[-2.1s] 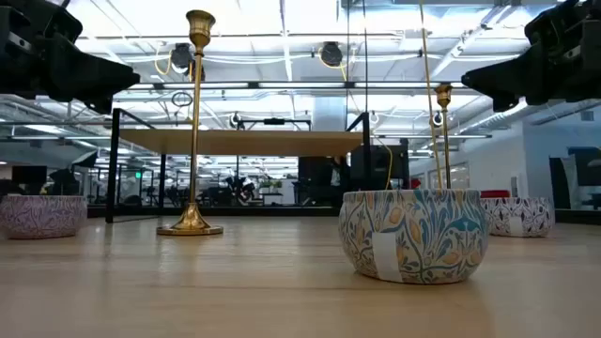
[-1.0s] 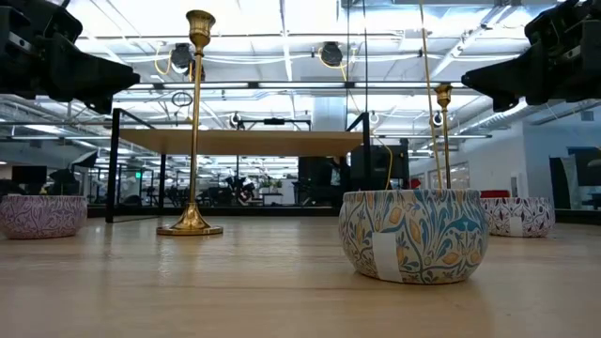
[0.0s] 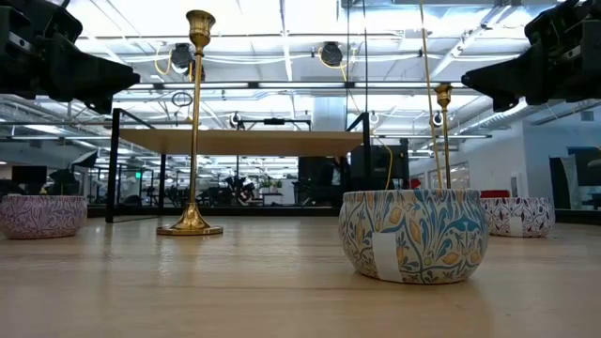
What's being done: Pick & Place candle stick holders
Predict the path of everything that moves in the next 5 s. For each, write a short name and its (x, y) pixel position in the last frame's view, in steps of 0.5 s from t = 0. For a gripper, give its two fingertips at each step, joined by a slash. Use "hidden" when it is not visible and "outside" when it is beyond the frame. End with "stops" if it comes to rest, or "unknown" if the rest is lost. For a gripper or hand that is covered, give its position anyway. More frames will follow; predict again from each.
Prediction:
robot's left gripper: (140, 79)/(133, 74) (140, 79)/(133, 74) (140, 79)/(133, 74) (140, 79)/(133, 74) (140, 79)/(133, 74) (149, 87)/(146, 83) (151, 95)/(151, 92) (151, 95)/(151, 92) (151, 94)/(152, 91) (150, 88)/(147, 83) (153, 82)/(146, 71)
robot's right gripper: (469, 87)/(466, 90) (469, 87)/(466, 90) (469, 87)/(466, 90) (469, 87)/(466, 90) (469, 87)/(466, 90) (469, 87)/(466, 90) (469, 87)/(466, 90) (469, 87)/(466, 90) (469, 87)/(466, 90) (469, 84)/(466, 87) (466, 69)/(463, 74)

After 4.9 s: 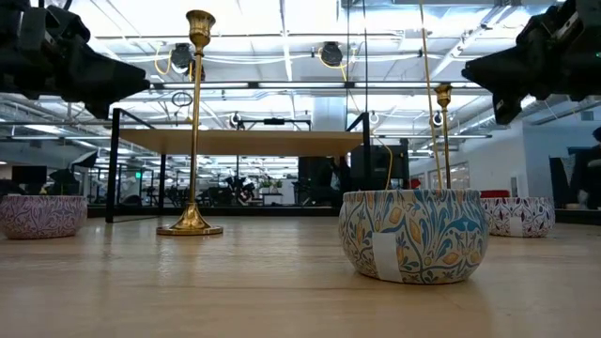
brass candlestick holder: (194, 124) (194, 124) (194, 124) (194, 124) (194, 124) (194, 124) (200, 107) (194, 54) (184, 23) (175, 9) (178, 38)
robot's left gripper: (151, 83)/(146, 75) (160, 69)/(149, 53) (167, 73)/(150, 55) (180, 93)/(163, 77) (192, 91)/(175, 76) (217, 91)/(204, 81) (214, 81)/(213, 80) (199, 16)/(198, 13) outside outside (185, 12)/(185, 12)
robot's right gripper: (468, 77)/(465, 82) (464, 57)/(462, 61) (470, 49)/(456, 62) (461, 52)/(448, 65) (458, 55)/(445, 69) (457, 62)/(444, 75) (455, 76)/(443, 89) (455, 77)/(442, 90) (455, 76)/(442, 89) (454, 67)/(441, 81) (454, 67)/(441, 81)

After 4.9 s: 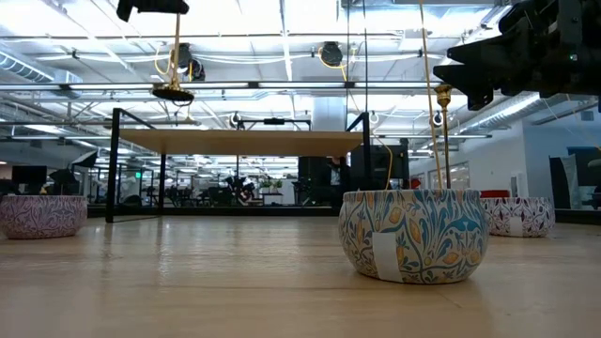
brass candlestick holder: (177, 32) (183, 60) (181, 82) (186, 85) stops
robot's left gripper: (185, 8)/(186, 7) (190, 41)/(190, 40) (189, 63)/(189, 63) (192, 71)/(193, 71) (188, 75)/(196, 71) (181, 62)/(189, 58) (173, 43)/(177, 35) outside outside outside outside
robot's right gripper: (454, 67)/(441, 81) (454, 68)/(441, 82) (454, 68)/(441, 82) (454, 70)/(442, 84) (454, 70)/(441, 84) (454, 70)/(442, 83) (455, 77)/(442, 90) (465, 94)/(449, 108) (592, 90)/(533, 105) outside outside

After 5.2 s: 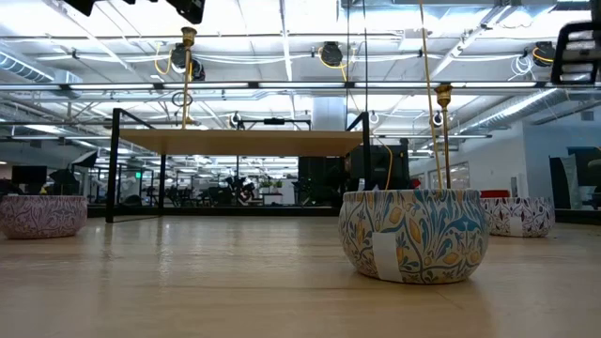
black candlestick holder: hidden hidden hidden hidden (515, 232) (515, 232) (526, 229) (580, 214) hidden hidden hidden
robot's left gripper: outside outside outside outside outside outside outside (209, 1)/outside (209, 1)/outside (210, 10)/outside (210, 23)/(195, 4)
robot's right gripper: outside outside outside (559, 30)/(549, 33) (489, 27)/(448, 34) (468, 51)/(415, 62) (467, 125)/(411, 128) (503, 208)/(443, 205) outside/(563, 86) outside outside

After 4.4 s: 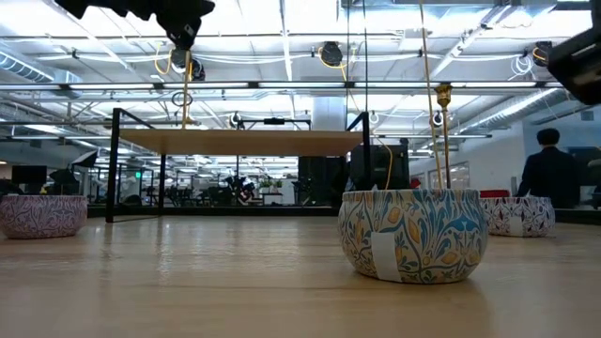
black candlestick holder: hidden hidden hidden hidden hidden hidden hidden hidden (395, 31) (331, 30) (274, 37)
robot's left gripper: (212, 7)/outside (208, 24)/(193, 4) (217, 32)/(206, 19) (216, 36)/(205, 21) (215, 38)/(204, 24) (215, 38)/(204, 24) (215, 38)/(204, 24) (215, 38)/(204, 23) (216, 35)/(206, 19) (216, 16)/outside outside
robot's right gripper: outside outside outside outside outside outside outside outside (406, 25)/(404, 28) outside (267, 17)/(268, 18)

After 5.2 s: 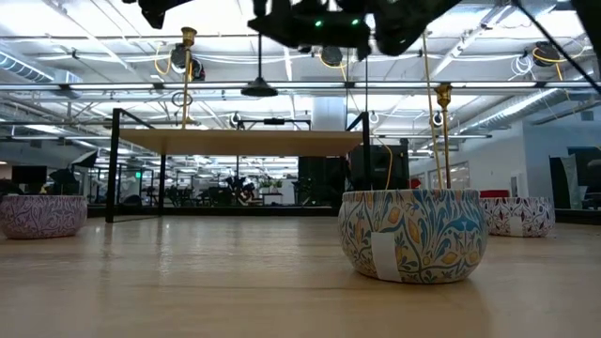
black candlestick holder: (260, 40) (259, 64) (258, 87) (257, 106) stops
robot's left gripper: outside outside outside (195, 5)/outside stops
robot's right gripper: (254, 23)/(255, 24) (253, 74)/(254, 75) (253, 80)/(255, 81) (251, 78)/(257, 81) (248, 92)/(259, 97) (255, 87)/(265, 92) (291, 76)/(297, 83) (368, 56)/(373, 61) (414, 84)/(418, 86) (439, 118)/(447, 115) (452, 109)/(467, 107)

